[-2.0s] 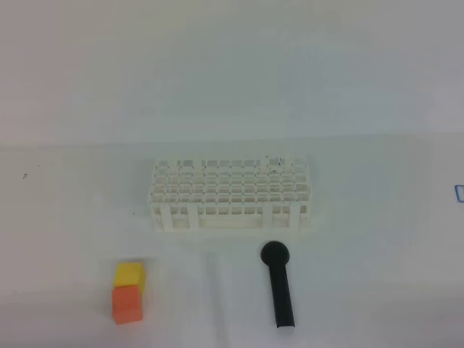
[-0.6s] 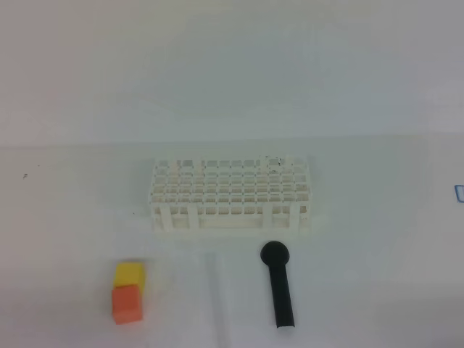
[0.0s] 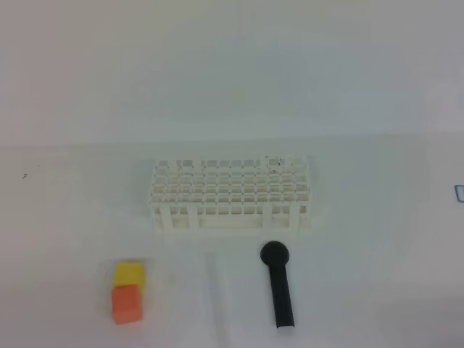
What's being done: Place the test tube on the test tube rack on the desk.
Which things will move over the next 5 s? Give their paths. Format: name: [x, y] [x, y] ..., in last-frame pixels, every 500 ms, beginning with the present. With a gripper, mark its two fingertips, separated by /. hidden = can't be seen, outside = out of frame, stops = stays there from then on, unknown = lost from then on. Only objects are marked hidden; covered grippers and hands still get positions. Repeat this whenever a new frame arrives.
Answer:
left black gripper: outside outside outside outside [16, 183]/[26, 193] [125, 248]/[130, 257] [151, 246]/[176, 265] [188, 300]/[231, 289] [187, 324]/[237, 310] [184, 334]/[231, 325] [197, 336]/[229, 333]

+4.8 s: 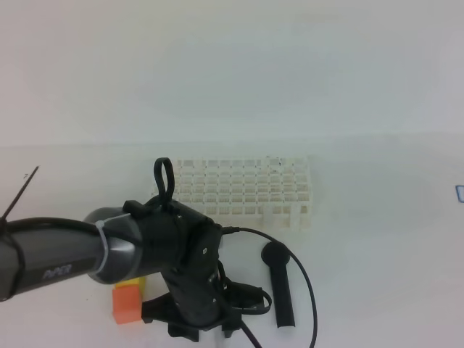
clear glass test tube: [217, 303] [217, 303] [187, 197] [157, 90] [161, 98] [164, 129] [151, 159] [156, 177] [148, 164] [151, 153] [154, 150]
left black gripper: [188, 335]/[229, 331] [211, 337]/[228, 336] [180, 232]/[196, 234] [148, 127]/[165, 131] [154, 129]/[169, 136] [161, 155]/[175, 161] [152, 184]/[166, 189] [155, 201]/[168, 206] [146, 186]/[160, 192] [147, 174]/[161, 180] [148, 171]/[162, 177]

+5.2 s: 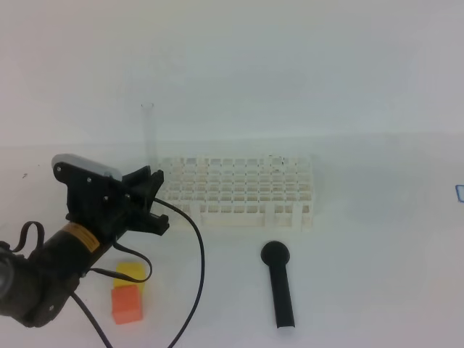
clear glass test tube: [152, 149] [155, 156] [221, 172] [303, 191] [366, 213] [364, 210] [359, 204] hidden hidden hidden [166, 152]
left black gripper: [146, 170]/[160, 176] [150, 178]/[164, 183] [215, 198]/[228, 209] [296, 222]/[308, 239] [358, 246]/[370, 267] [357, 244]/[368, 263] [357, 240]/[368, 259] [253, 200]/[264, 218] [149, 159]/[160, 178] [16, 233]/[23, 243] outside
right black gripper: outside outside outside [386, 209]/[373, 235] [399, 155]/[373, 201] [389, 145]/[365, 187] [352, 159]/[344, 177] outside outside outside [160, 126]/[149, 140]

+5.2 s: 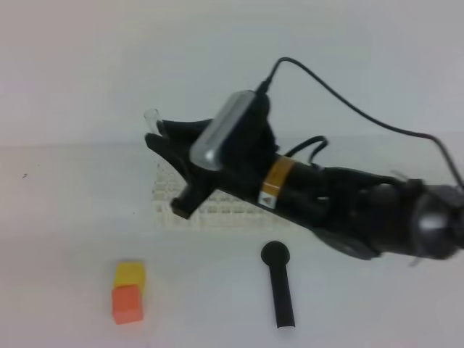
clear glass test tube: [166, 152] [144, 149] [145, 148] [144, 153] [145, 161] [147, 168] [150, 176] stops
right black gripper: [160, 126]/[149, 140] [136, 121]/[123, 132] [139, 119]/[126, 128] [137, 126]/[125, 135] [136, 133]/[124, 143] [136, 131]/[123, 143] [139, 120]/[124, 134] [130, 112]/[113, 129] [128, 116]/[108, 133] [131, 124]/[112, 138] [130, 130]/[119, 137]

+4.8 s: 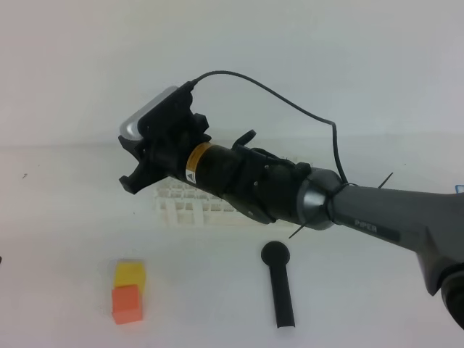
right black gripper: [132, 132]/[121, 140] [126, 125]/[114, 131] [130, 123]/[117, 131] [134, 122]/[120, 131] [137, 120]/[123, 131] [234, 70]/[219, 78] [331, 20]/[316, 25] outside outside outside outside

